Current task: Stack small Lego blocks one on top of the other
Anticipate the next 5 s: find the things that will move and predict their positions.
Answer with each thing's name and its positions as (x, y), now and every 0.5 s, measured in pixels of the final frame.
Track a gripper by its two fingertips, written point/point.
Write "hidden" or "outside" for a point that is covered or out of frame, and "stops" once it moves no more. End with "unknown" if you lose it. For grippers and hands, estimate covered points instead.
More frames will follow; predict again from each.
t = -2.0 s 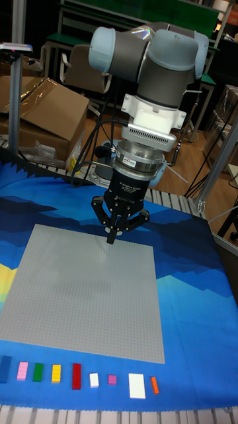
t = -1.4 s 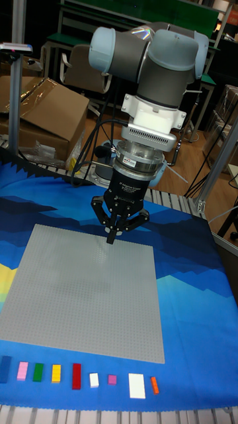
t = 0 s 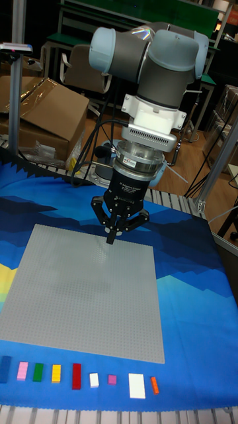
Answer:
black two-finger gripper: (108, 243)/(111, 244) (108, 243)/(111, 244) (108, 243)/(111, 244) (107, 243)/(111, 244) (109, 246)/(112, 247) (111, 249)/(114, 250) (110, 251)/(113, 252) (106, 250)/(109, 251) (102, 249)/(105, 250) (99, 248)/(102, 249) (97, 247)/(101, 248)

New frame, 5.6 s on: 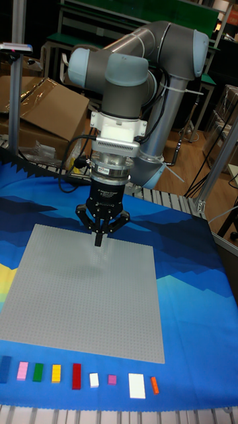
black two-finger gripper: (96, 245)/(99, 246) (97, 243)/(100, 244) (90, 245)/(93, 245) (81, 247)/(84, 248) (74, 251)/(77, 251) (69, 255)/(72, 255) (63, 260)/(66, 261) (49, 271)/(52, 272) (35, 281)/(38, 282) (20, 288)/(23, 289) (4, 295)/(8, 296)

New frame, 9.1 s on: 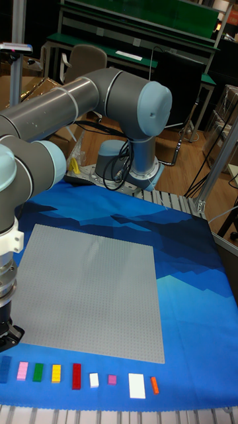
black two-finger gripper: outside outside outside outside outside outside outside (0, 361)/(1, 363) (0, 363)/(1, 365) (0, 365)/(1, 368) (0, 367)/(0, 369)

